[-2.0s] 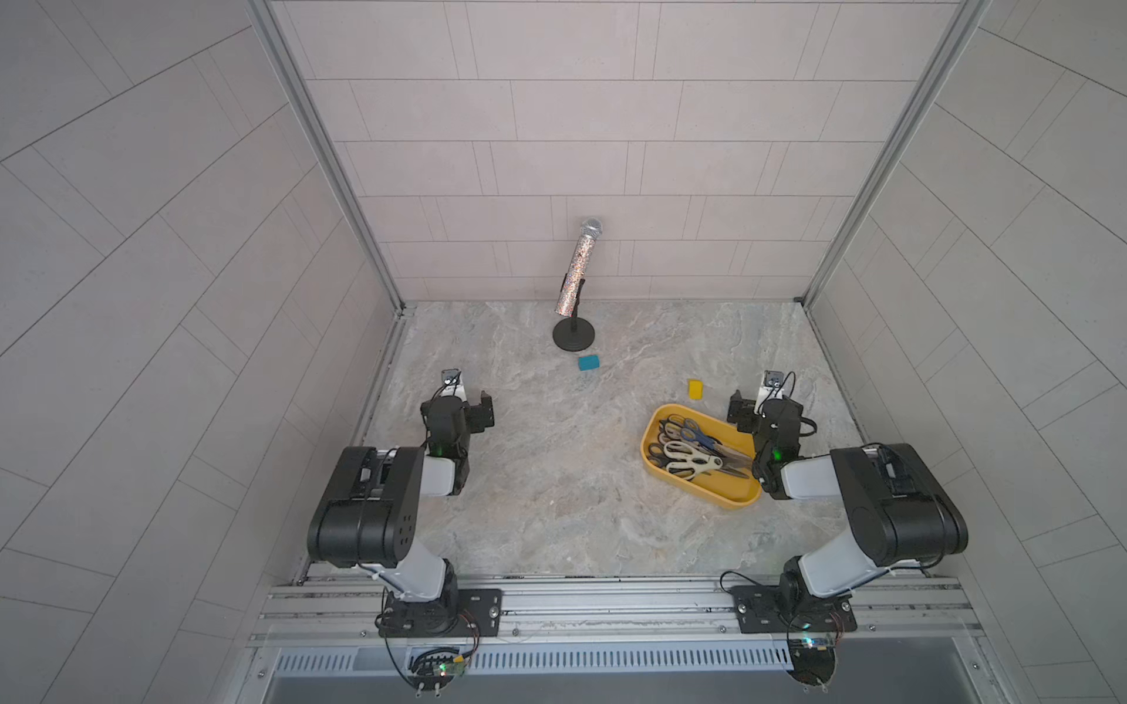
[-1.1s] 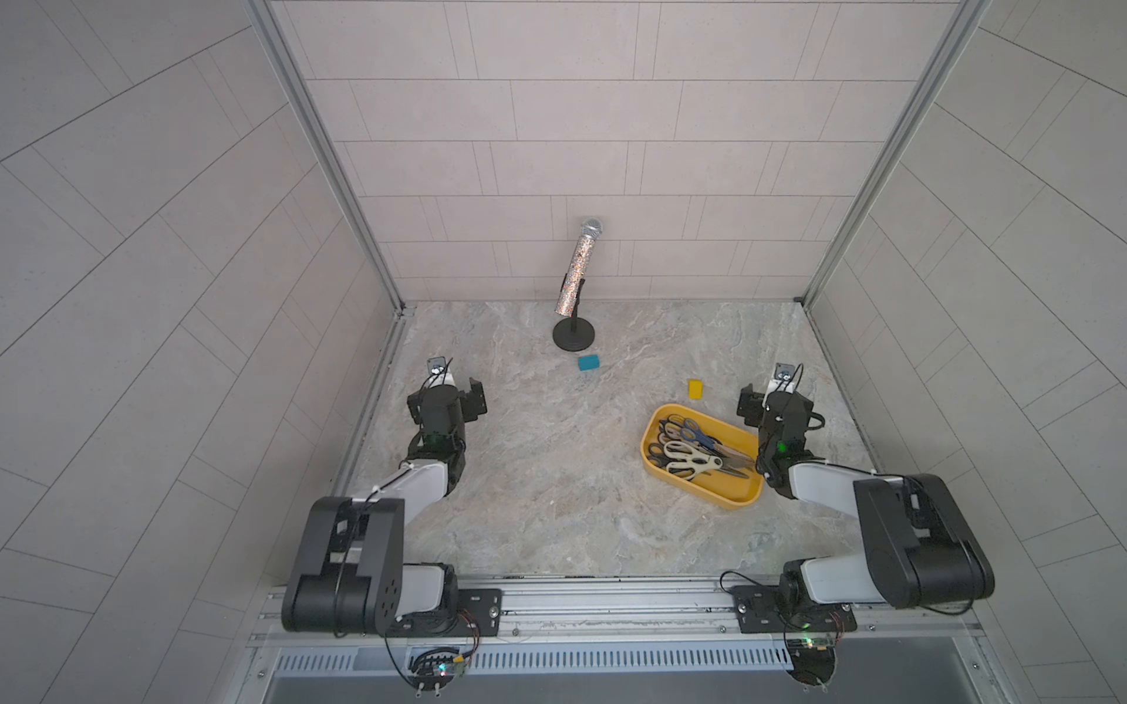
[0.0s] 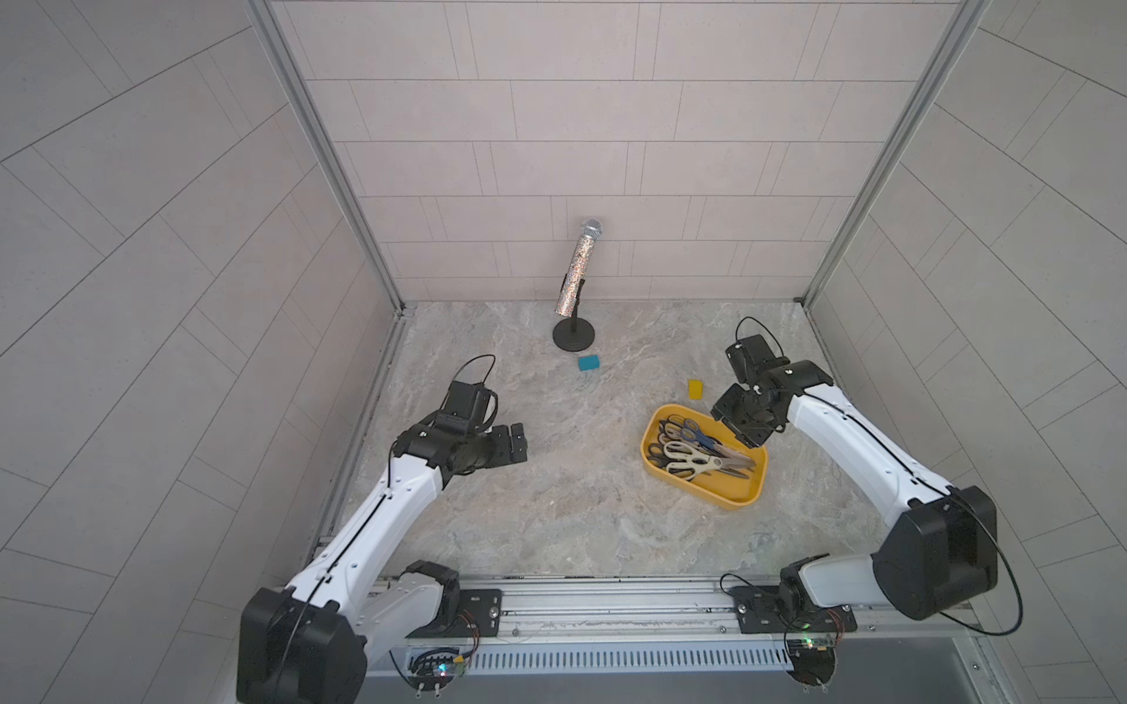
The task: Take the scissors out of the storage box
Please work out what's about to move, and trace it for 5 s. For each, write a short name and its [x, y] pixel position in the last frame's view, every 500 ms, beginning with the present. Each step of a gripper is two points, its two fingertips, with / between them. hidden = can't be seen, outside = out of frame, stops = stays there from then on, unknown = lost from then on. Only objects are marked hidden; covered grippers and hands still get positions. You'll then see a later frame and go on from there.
yellow storage box: [704, 454] [704, 454] [711, 450] [735, 436] stops
blue-handled scissors: [715, 445] [715, 445] [717, 439] [722, 422] stops
cream kitchen scissors: [701, 463] [701, 463] [708, 459] [735, 450] [748, 445] stops
black and yellow scissors: [690, 442] [690, 442] [695, 440] [714, 436] [724, 444] stops
pink scissors: [703, 447] [703, 447] [706, 444] [721, 439] [731, 445] stops
black scissors: [685, 458] [685, 458] [693, 457] [727, 454] [748, 454] stops
left gripper: [527, 458]/[521, 426] [528, 466]/[521, 436] [529, 466]/[521, 435] [532, 462]/[523, 431] [537, 452]/[528, 422] [541, 444]/[534, 414] [546, 440]/[537, 410] [537, 444]/[527, 415] [534, 447]/[521, 417] stops
right gripper: [713, 415]/[752, 445] [711, 411]/[729, 439] [707, 403]/[724, 428] [697, 398]/[721, 415] [683, 419]/[710, 424] [696, 403]/[722, 405] [727, 429]/[755, 436] [717, 429]/[743, 436] [715, 435]/[738, 440] [716, 437]/[732, 441] [718, 436]/[728, 440]

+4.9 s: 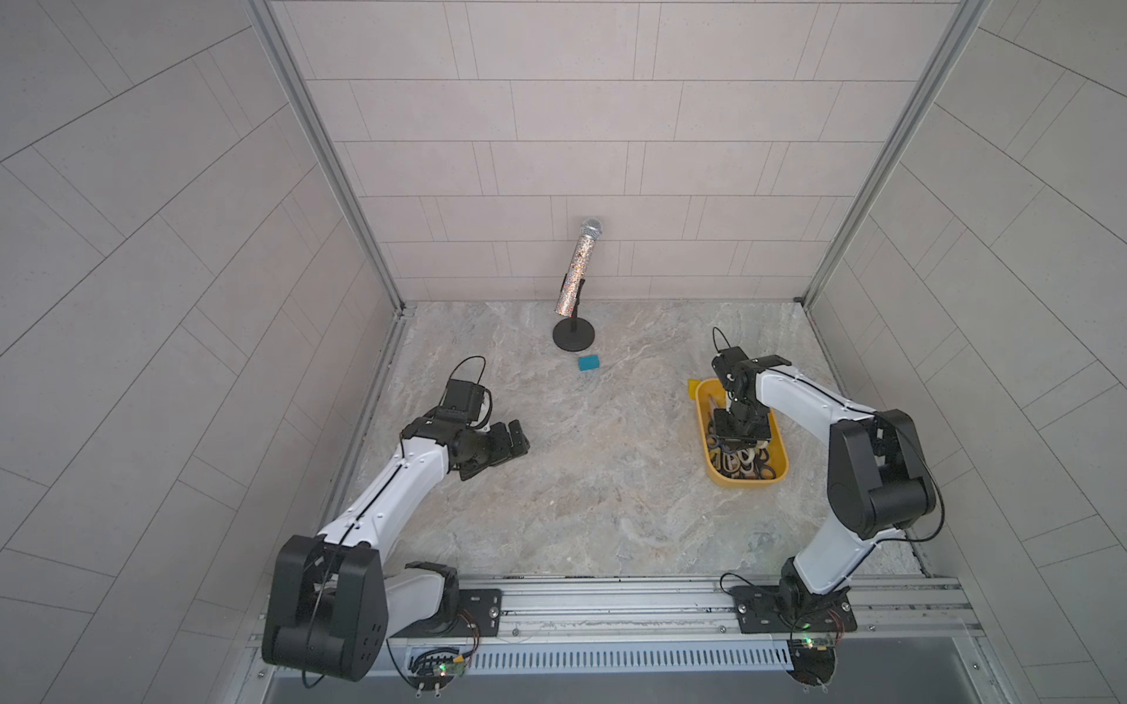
blue-handled scissors: [717, 424] [720, 417] [688, 407] [630, 400] [573, 403] [539, 405] stops
left gripper: [528, 451]/[516, 421] [527, 451]/[514, 421] [517, 446]/[502, 419] [505, 442]/[488, 418] [504, 444]/[487, 419] [504, 445]/[486, 421] [504, 445]/[486, 421] [509, 448]/[493, 422] [523, 448]/[510, 420] [531, 448]/[521, 420] [530, 451]/[519, 421]
right gripper: [717, 438]/[727, 442] [721, 429]/[732, 434] [690, 424]/[700, 430] [631, 419]/[642, 426] [573, 421]/[584, 427] [538, 422]/[552, 428] [537, 413]/[557, 418] [601, 395]/[623, 397] [678, 415]/[701, 420] [724, 436]/[747, 443] [724, 441]/[748, 448]

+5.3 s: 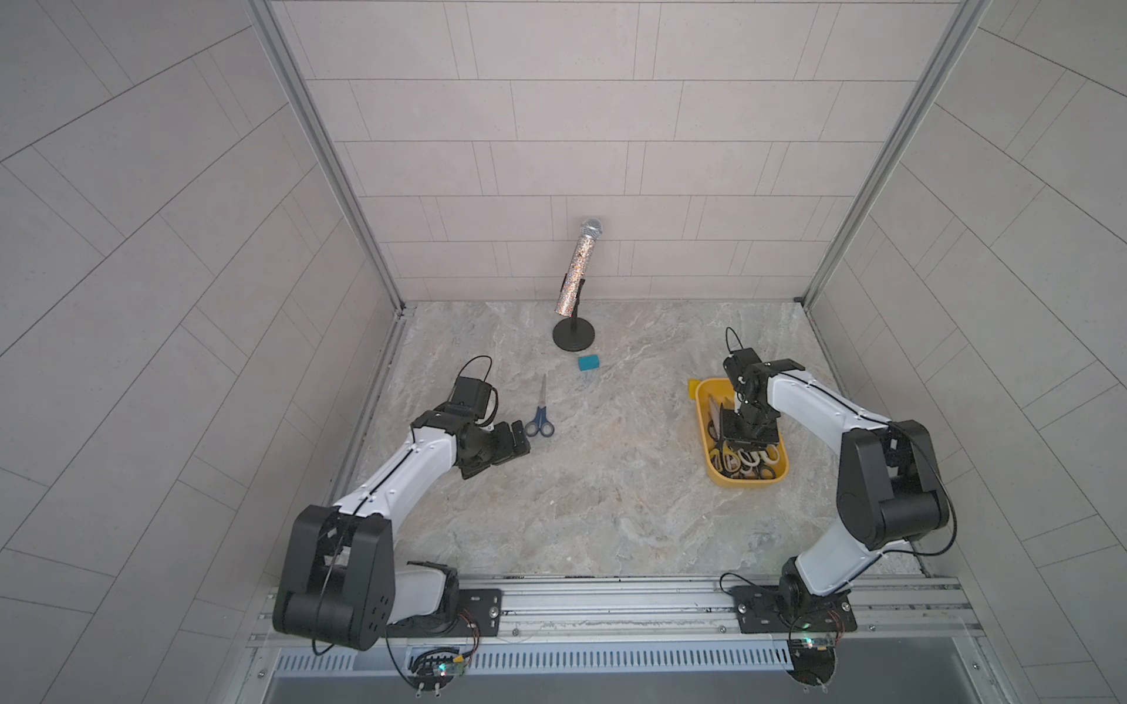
cream kitchen scissors: [748, 444] [748, 444] [747, 438] [714, 422] [673, 407] [630, 410] [586, 414] stops
left gripper: [530, 451]/[519, 421] [528, 451]/[518, 421] [528, 451]/[518, 421] [529, 449]/[518, 419] [528, 447]/[516, 417] [519, 444]/[505, 414] [509, 442]/[495, 412] [509, 442]/[495, 412] [509, 442]/[495, 414] [521, 447]/[508, 418] [535, 448]/[525, 419]
right gripper: [726, 442]/[748, 449] [731, 444]/[745, 449] [731, 439]/[743, 445] [702, 430]/[714, 436] [664, 423]/[676, 430] [620, 424]/[632, 431] [576, 426]/[588, 433] [571, 423]/[587, 430] [569, 415]/[592, 424] [646, 405]/[669, 412] [716, 429]/[737, 439]

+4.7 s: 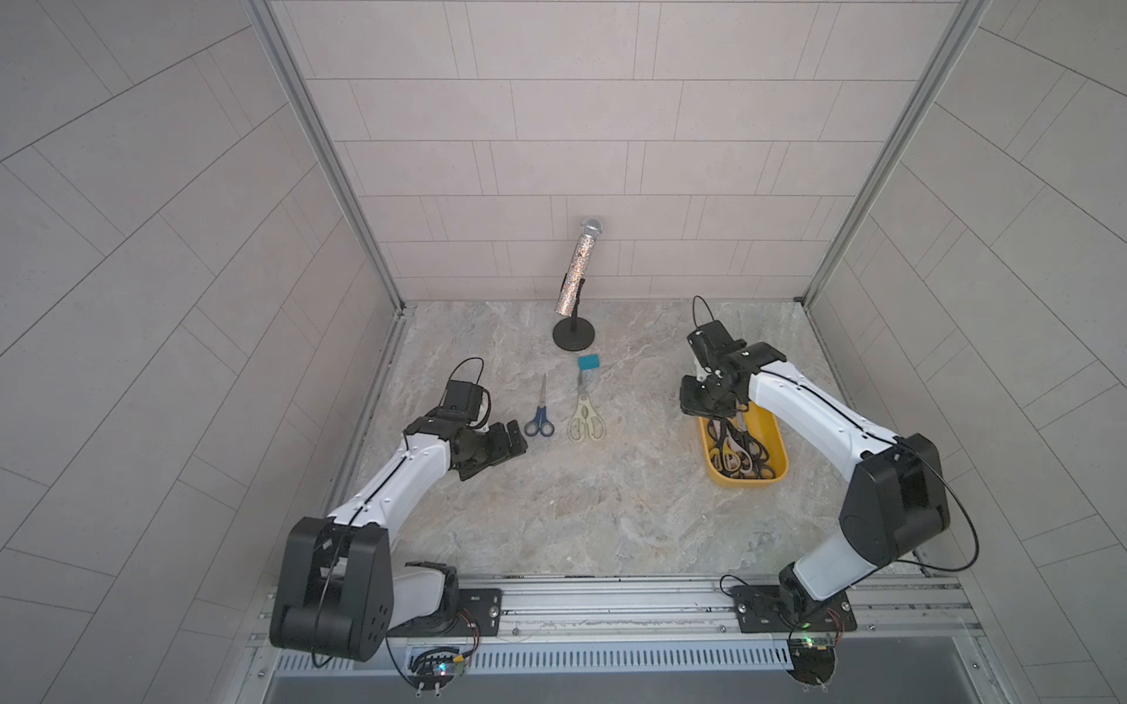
black and yellow scissors: [726, 442] [726, 442] [726, 444] [727, 436] [729, 422] [726, 403] [667, 404] [635, 414] stops
right gripper: [685, 410]/[708, 415] [736, 442]/[757, 454] [729, 454]/[748, 463] [730, 448]/[742, 455] [731, 437]/[743, 443] [727, 422]/[738, 428] [672, 416]/[682, 422] [638, 421]/[649, 428] [631, 425]/[644, 432] [636, 412]/[653, 419] [688, 423]/[707, 429]

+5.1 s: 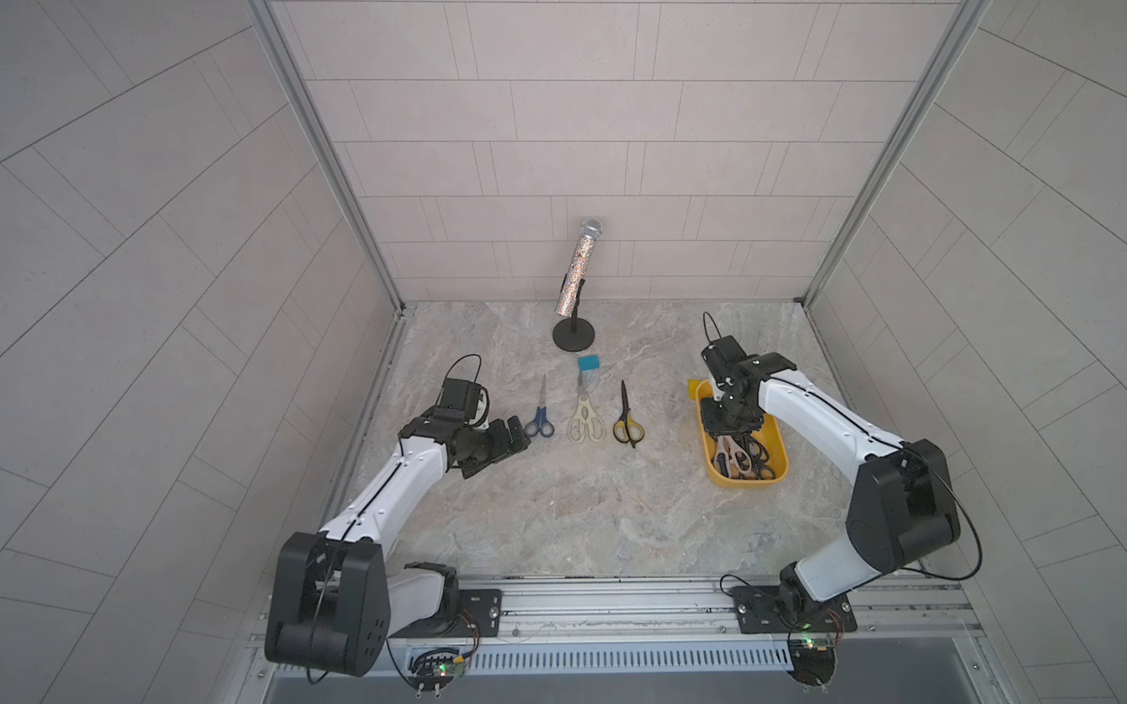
yellow storage box: [740, 433] [739, 430] [738, 424] [733, 402] [751, 400] stops
small yellow block: [696, 387] [694, 386] [691, 383] [678, 368] stops
pink scissors: [731, 444] [728, 439] [725, 433] [721, 411] [737, 408] [741, 408] [741, 408] [741, 408] [747, 400] [740, 380] [688, 408]
black scissors: [752, 451] [750, 445] [748, 438] [744, 415] [758, 412] stops
right gripper: [706, 429]/[726, 435] [698, 430]/[719, 435] [690, 426]/[713, 430] [686, 406]/[708, 408] [705, 405]/[726, 409] [740, 403]/[761, 410] [754, 419]/[773, 429] [748, 421]/[763, 429] [750, 417]/[761, 424] [745, 400]/[756, 407] [696, 427]/[707, 434]

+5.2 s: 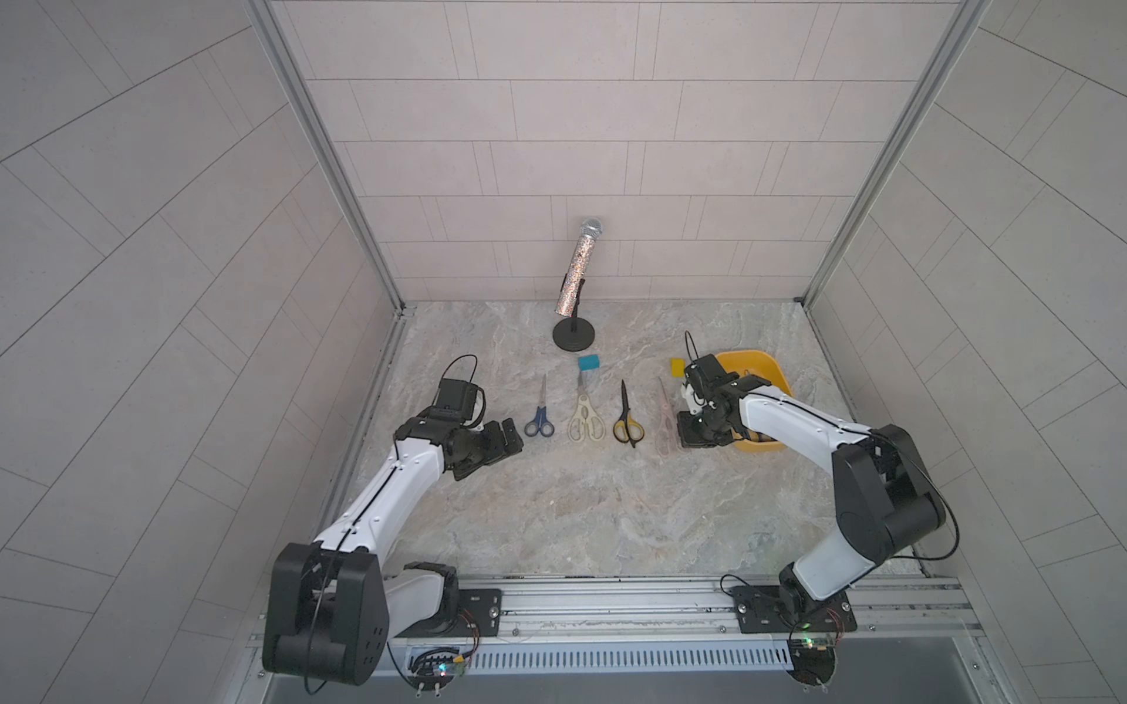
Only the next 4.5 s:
right gripper: [680, 436]/[690, 444] [673, 438]/[683, 445] [674, 422]/[690, 430] [718, 402]/[737, 411] [732, 392]/[751, 401] [731, 384]/[750, 391] [735, 384]/[755, 392] [740, 384]/[759, 393] [739, 390]/[759, 399] [738, 394]/[754, 402]

